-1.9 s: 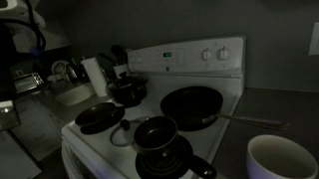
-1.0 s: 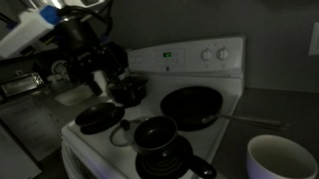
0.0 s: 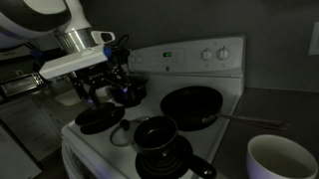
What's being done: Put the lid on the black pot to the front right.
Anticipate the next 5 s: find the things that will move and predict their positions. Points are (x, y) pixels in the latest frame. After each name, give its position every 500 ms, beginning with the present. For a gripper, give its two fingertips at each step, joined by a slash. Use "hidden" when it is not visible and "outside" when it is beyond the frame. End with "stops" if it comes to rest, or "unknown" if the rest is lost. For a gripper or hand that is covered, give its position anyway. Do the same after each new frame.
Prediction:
gripper: (126, 98)/(101, 106) (124, 109)/(101, 117) (126, 116)/(105, 123) (129, 115)/(108, 124) (132, 118)/(113, 128) (136, 123)/(117, 132) (138, 124)/(118, 133) (137, 124)/(118, 134) (136, 123)/(119, 132) (134, 125)/(123, 130) (132, 126)/(123, 130)

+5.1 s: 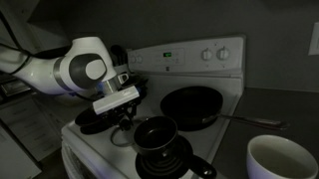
glass lid with black knob: (130, 131) (130, 117) (133, 109) (136, 114) (140, 123) (145, 122) (149, 120) (152, 118) (153, 119) (153, 127) (153, 131)
gripper: (132, 125)/(123, 129) (133, 111)/(125, 115) (135, 99)/(127, 103) (141, 103)/(131, 107) (146, 113)/(136, 117) (149, 111)/(140, 114) (159, 114)/(150, 115) (162, 108)/(153, 109) (156, 109)/(147, 110) (156, 119)/(147, 120) (156, 123)/(146, 123)

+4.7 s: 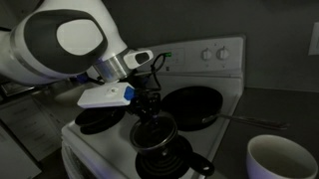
gripper: (157, 121)/(147, 122) (157, 123)/(146, 123) (153, 123)/(143, 122) (155, 118)/(145, 118) (165, 118)/(155, 119) (162, 117)/(152, 117) (160, 119)/(150, 119) (158, 126)/(148, 125) (159, 126)/(149, 126) (164, 125)/(148, 125) (169, 123)/(145, 125)

